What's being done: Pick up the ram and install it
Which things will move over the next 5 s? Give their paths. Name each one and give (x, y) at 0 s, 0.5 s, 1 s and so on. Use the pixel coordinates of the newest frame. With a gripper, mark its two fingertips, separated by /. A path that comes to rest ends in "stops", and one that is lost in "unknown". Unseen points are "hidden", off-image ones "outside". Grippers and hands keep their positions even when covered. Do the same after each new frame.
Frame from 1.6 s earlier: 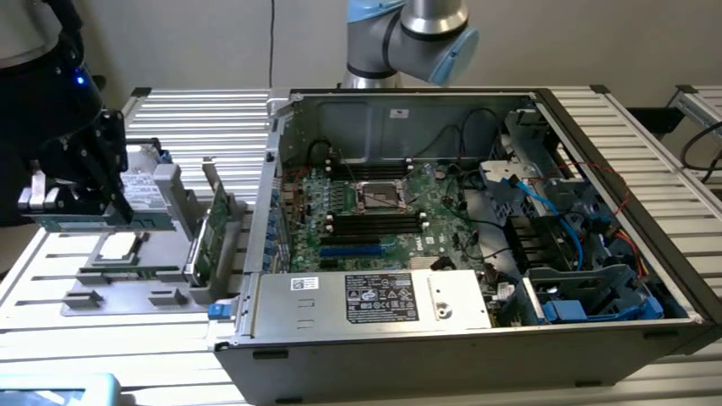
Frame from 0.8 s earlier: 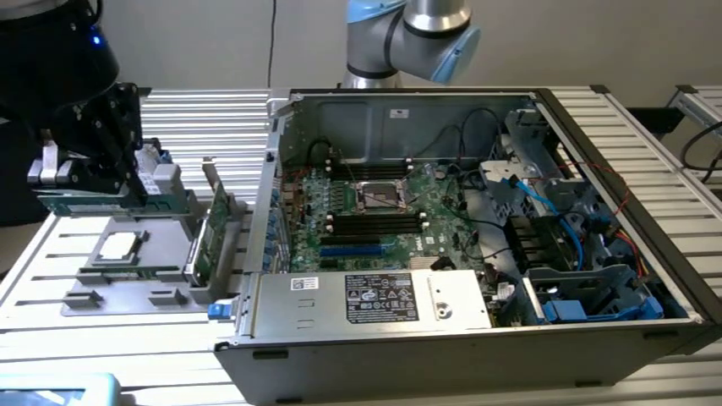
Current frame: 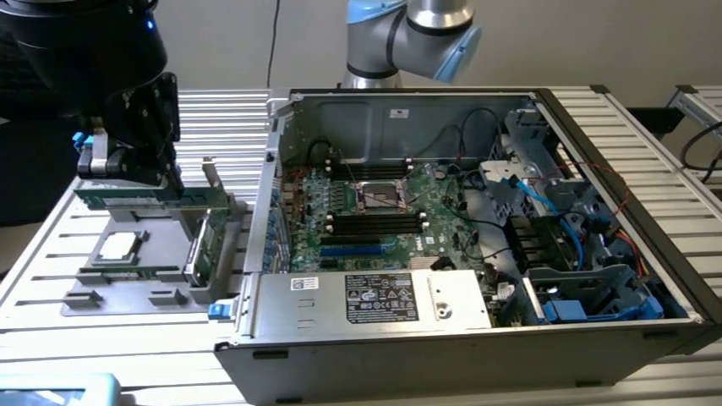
green RAM module: (151, 198) (174, 198) (198, 197) (221, 196) (243, 195) (268, 193) (292, 191) (314, 188) (331, 183) (348, 177) (364, 170)
gripper: (173, 194)/(172, 196) (198, 193)/(197, 195) (221, 193)/(220, 195) (243, 192)/(243, 194) (265, 191)/(264, 193) (288, 190)/(288, 192) (312, 189)/(312, 191) (335, 185)/(335, 187) (356, 180)/(356, 182) (373, 174)/(373, 176) (385, 166)/(385, 168)

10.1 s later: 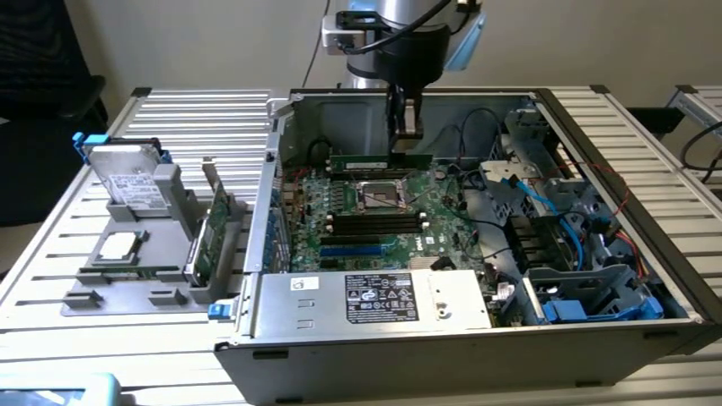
green RAM module: (380, 164) (380, 169) (380, 174) (380, 178) (380, 181) (380, 185) (380, 189) (380, 195) (380, 200) (379, 204) (379, 206)
gripper: (395, 161)/(395, 162) (394, 166)/(394, 167) (394, 171)/(394, 172) (394, 175)/(394, 177) (393, 180)/(394, 181) (393, 184)/(394, 185) (394, 188)/(394, 190) (394, 193)/(394, 195) (393, 198)/(393, 199) stops

